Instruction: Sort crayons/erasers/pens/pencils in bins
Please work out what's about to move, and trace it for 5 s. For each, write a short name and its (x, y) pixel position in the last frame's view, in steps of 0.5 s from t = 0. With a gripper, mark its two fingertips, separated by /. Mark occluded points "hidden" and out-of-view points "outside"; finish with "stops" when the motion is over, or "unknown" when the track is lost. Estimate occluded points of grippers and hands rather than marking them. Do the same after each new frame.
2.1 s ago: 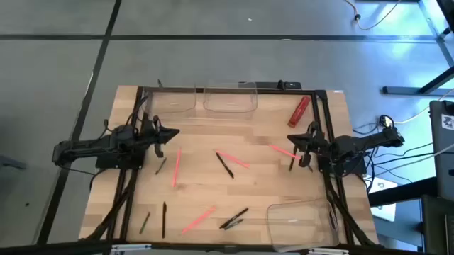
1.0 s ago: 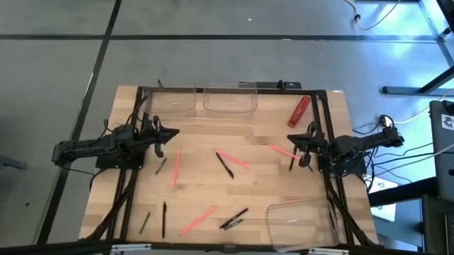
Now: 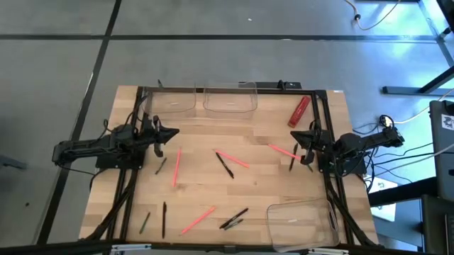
robot's left gripper: (179, 131)/(179, 131) (168, 123)/(168, 123) (176, 128)/(176, 128) (172, 150)/(172, 150) (171, 164)/(171, 164) (163, 168)/(164, 169) (164, 171)/(166, 172) (164, 173)/(169, 174) (172, 182)/(176, 183) stops
robot's right gripper: (291, 132)/(291, 132) (291, 132)/(291, 132) (296, 133)/(296, 133) (297, 155)/(297, 155) (299, 157)/(299, 157) stops

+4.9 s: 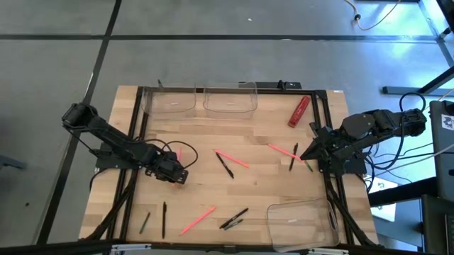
pink pen: (177, 167) (178, 167) (179, 168) (183, 168) (191, 167) (191, 147) (188, 116) (182, 91) (176, 89) (170, 98) (171, 101)
robot's left gripper: (172, 180)/(176, 181) (173, 185)/(177, 186) (172, 184)/(176, 185) (173, 183)/(174, 184) (185, 184)/(185, 184) (187, 167)/(187, 167) (178, 136)/(178, 137) (168, 108)/(168, 109) (159, 104)/(159, 105) (155, 111)/(155, 111) (157, 113)/(157, 113)
robot's right gripper: (300, 159)/(300, 159) (300, 159)/(300, 159) (300, 159)/(300, 159) (300, 159)/(300, 159) (298, 154)/(298, 154) (294, 138)/(294, 137) (294, 137)/(294, 137) (292, 138)/(292, 138) (292, 130)/(292, 129) stops

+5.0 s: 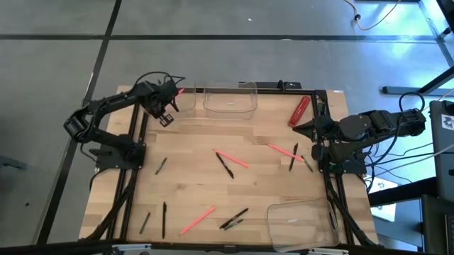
robot's left gripper: (157, 113)/(157, 113) (157, 112)/(158, 113) (157, 111)/(158, 113) (156, 112)/(157, 113) (159, 105)/(159, 105) (160, 110)/(160, 110) (160, 108)/(161, 110) (165, 113)/(167, 115) (173, 124)/(176, 126) (197, 146)/(198, 149) (197, 167)/(198, 170)
robot's right gripper: (292, 129)/(292, 129) (292, 129)/(292, 129) (292, 129)/(292, 129) (292, 129)/(293, 129) (292, 129)/(293, 129) (292, 129)/(292, 129) (293, 129)/(293, 129) (293, 129)/(293, 129) (292, 129)/(292, 129) (287, 138)/(287, 137) (280, 155)/(280, 155)

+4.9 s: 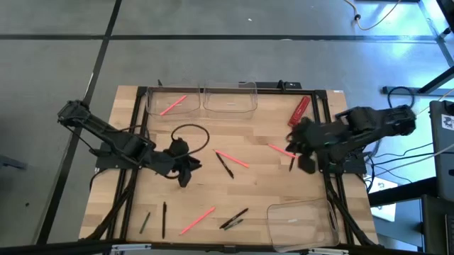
robot's left gripper: (200, 163)/(201, 166) (181, 168)/(181, 172) (178, 171)/(178, 175) (178, 170)/(178, 174) (178, 170)/(178, 174) (178, 170)/(178, 174) (178, 170)/(178, 174) (178, 170)/(178, 174) (178, 170)/(178, 174) (178, 159)/(179, 163) (180, 148)/(181, 151)
robot's right gripper: (286, 151)/(286, 151) (256, 166)/(256, 165) (233, 173)/(239, 167) (230, 174)/(235, 169) (228, 176)/(233, 171) (228, 176)/(233, 171) (230, 174)/(231, 173) (230, 175)/(231, 173) (226, 168)/(228, 166) (235, 133)/(236, 130) (235, 103)/(236, 101)

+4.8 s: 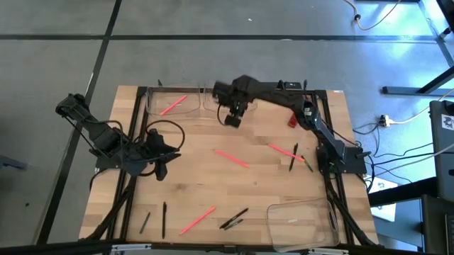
robot's left gripper: (179, 151)/(181, 154) (181, 145)/(182, 148) (181, 144)/(183, 148) (176, 145)/(178, 148) (162, 152)/(165, 153) (158, 161)/(162, 162) (159, 163)/(162, 164) (160, 163)/(163, 164) (161, 164)/(164, 165) (161, 164)/(162, 164) (165, 162)/(165, 163)
robot's right gripper: (238, 111)/(239, 109) (237, 104)/(238, 102) (239, 106)/(240, 102) (235, 100)/(238, 94) (221, 112)/(223, 104) (223, 139)/(222, 130) stops

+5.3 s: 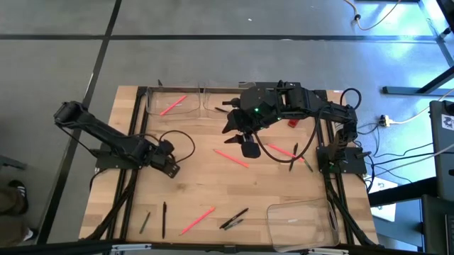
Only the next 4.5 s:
robot's left gripper: (171, 163)/(171, 163) (187, 157)/(187, 158) stops
robot's right gripper: (225, 142)/(223, 133) (226, 148)/(222, 139) (204, 153)/(201, 145) (201, 156)/(198, 149) (198, 156)/(195, 149) (196, 158)/(192, 150) (195, 159)/(192, 151) (194, 154)/(192, 148) stops

